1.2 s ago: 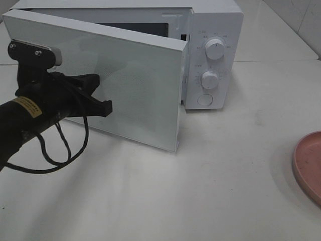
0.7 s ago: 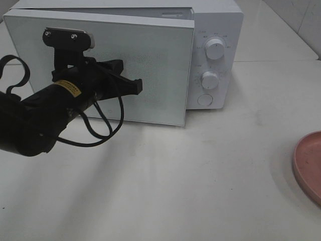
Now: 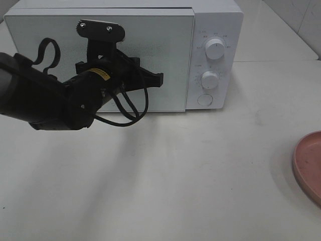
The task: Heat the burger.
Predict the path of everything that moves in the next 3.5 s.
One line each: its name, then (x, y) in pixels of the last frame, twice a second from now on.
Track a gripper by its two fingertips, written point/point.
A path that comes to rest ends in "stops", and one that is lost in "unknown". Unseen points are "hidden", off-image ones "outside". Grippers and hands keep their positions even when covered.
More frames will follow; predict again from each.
black robot gripper: (139, 61)/(162, 79) (147, 76)/(169, 91) (158, 101)/(172, 117) (142, 127)/(147, 156) outside outside outside outside

